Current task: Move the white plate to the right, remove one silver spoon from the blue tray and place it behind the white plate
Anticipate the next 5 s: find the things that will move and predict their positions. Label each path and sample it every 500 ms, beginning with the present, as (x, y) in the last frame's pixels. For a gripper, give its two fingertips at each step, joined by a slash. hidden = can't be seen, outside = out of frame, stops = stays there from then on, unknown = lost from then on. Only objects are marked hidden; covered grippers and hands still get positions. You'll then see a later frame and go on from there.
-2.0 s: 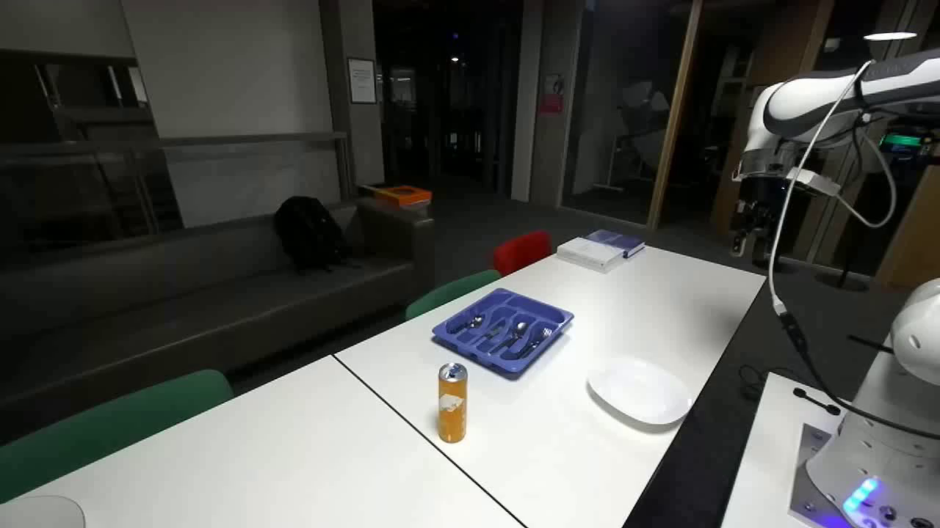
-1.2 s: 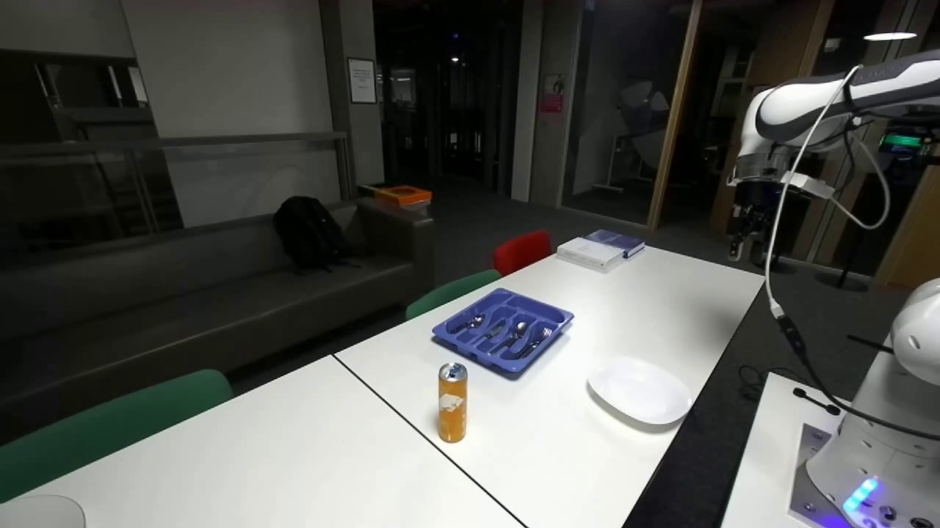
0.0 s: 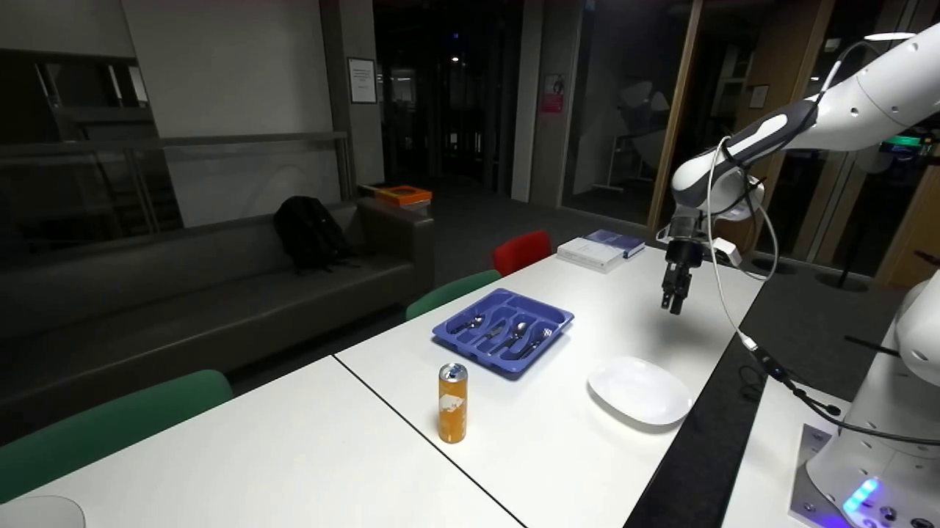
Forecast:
gripper: (675, 314)/(665, 311) (668, 317)/(660, 316) (653, 338)/(645, 341) (646, 344)/(638, 348) (642, 347)/(636, 352) (635, 346)/(630, 353) (642, 354)/(638, 363) stops

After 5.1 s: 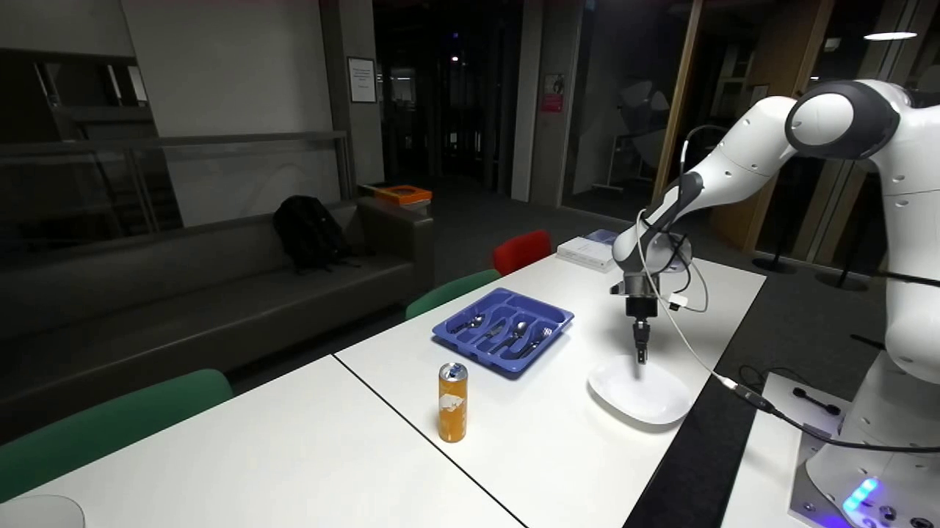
white plate: (639, 392) (639, 392) (639, 392) (640, 393) (638, 394) (629, 393) (620, 392) (620, 378) (630, 348) (640, 318) (629, 294)
gripper: (643, 361)/(642, 365) (638, 365)/(637, 369) (634, 368)/(633, 372) (631, 369)/(631, 373) (630, 374)/(630, 377) (632, 379)/(632, 379) (629, 375)/(628, 376) (622, 355)/(622, 355) (637, 315)/(637, 315) (653, 299)/(652, 298) (651, 304)/(650, 304)

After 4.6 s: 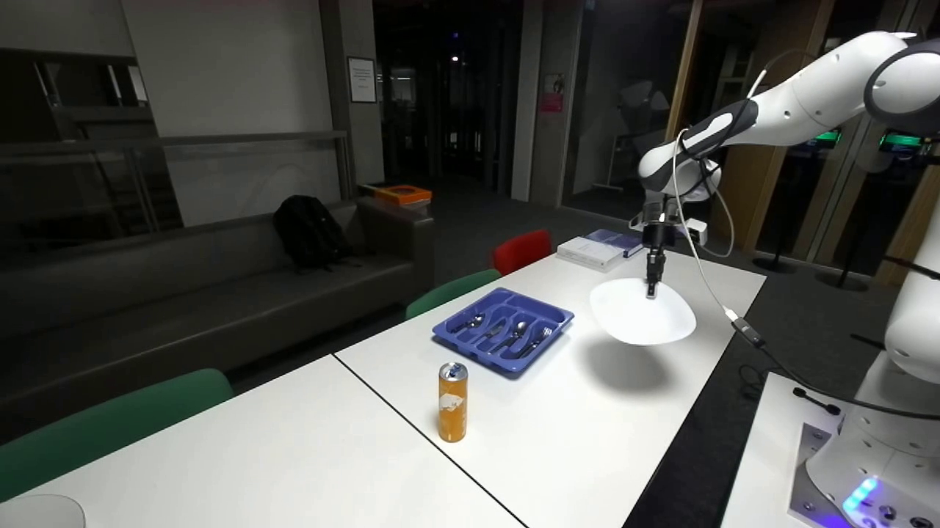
white plate: (642, 312) (626, 289) (610, 266) (597, 249) (596, 255) (595, 261) (599, 265) (607, 265) (617, 265) (619, 274) (620, 283)
gripper: (652, 299)/(652, 299) (646, 306)/(645, 305) (622, 280)/(621, 279) (621, 249)/(620, 247) (620, 256)/(618, 254) (624, 268)/(621, 267) (626, 273)/(624, 271) (634, 274)/(632, 273) (646, 275)/(644, 273) (650, 286)/(648, 284) (647, 293)/(645, 290)

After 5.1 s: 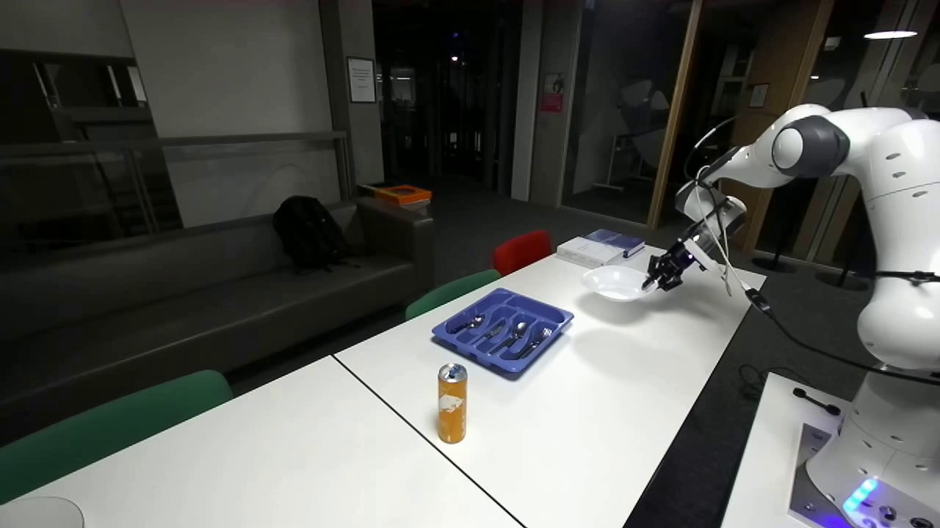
white plate: (620, 283) (622, 292) (623, 300) (625, 306) (626, 307) (624, 309) (622, 312) stops
gripper: (648, 293)/(645, 291) (649, 308)/(647, 306) (653, 313)/(650, 311) (654, 313)/(652, 311) (654, 314)/(652, 312) (653, 316)/(650, 314) (651, 319)/(648, 318) (650, 319)/(645, 315) (655, 316)/(640, 303) (658, 296)/(640, 283) (669, 279)/(650, 270)

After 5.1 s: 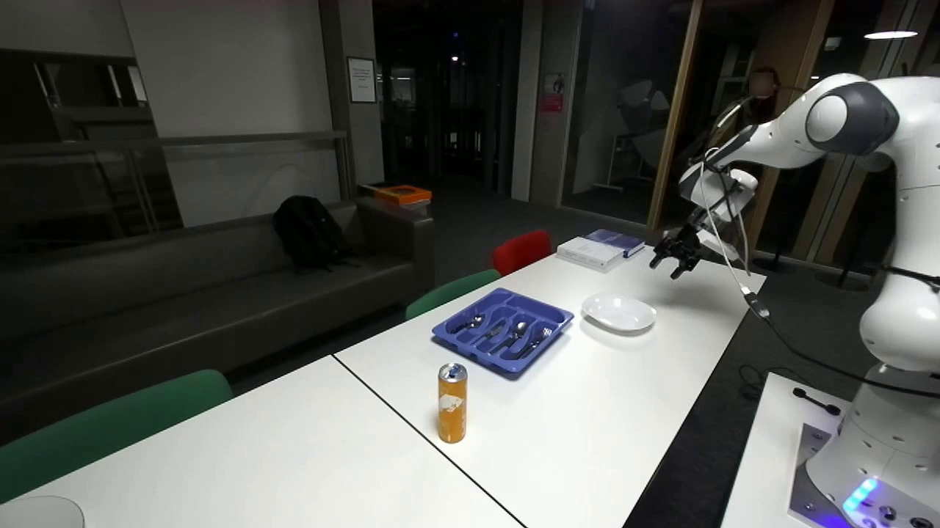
gripper: (672, 279)/(653, 270) (685, 280)/(664, 271) (683, 282)/(663, 274) (656, 287)/(638, 283) (621, 292)/(607, 295) (617, 293)/(603, 297) (598, 300)/(583, 302) (558, 318)/(544, 326) (550, 309)/(540, 323) (542, 320)/(538, 335) (541, 327)/(541, 341)

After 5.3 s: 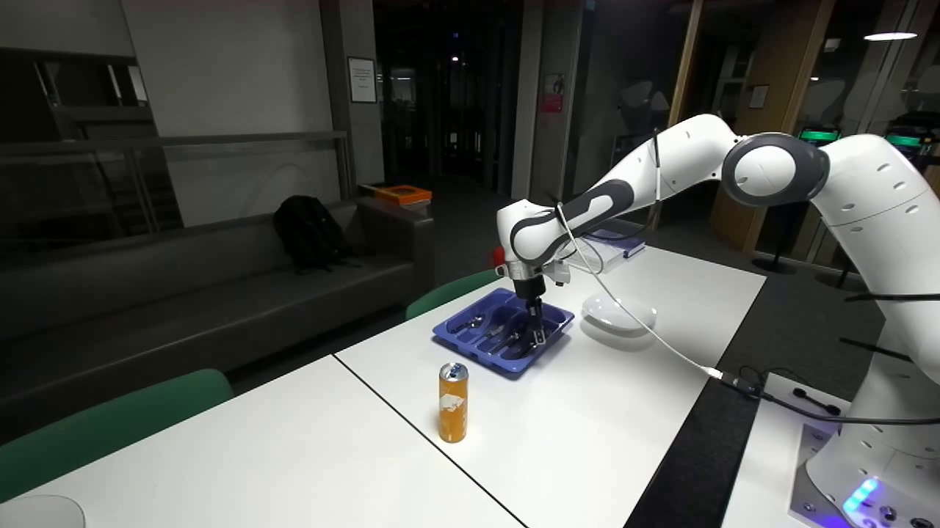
gripper: (541, 328)/(541, 342) (541, 329)/(542, 344) (531, 320)/(536, 335) (522, 308)/(533, 321) (521, 310)/(533, 323) (507, 318)/(524, 332) (506, 328)/(530, 337) (501, 329)/(525, 339) (496, 331)/(520, 343) (498, 332)/(522, 344) (500, 337)/(524, 350)

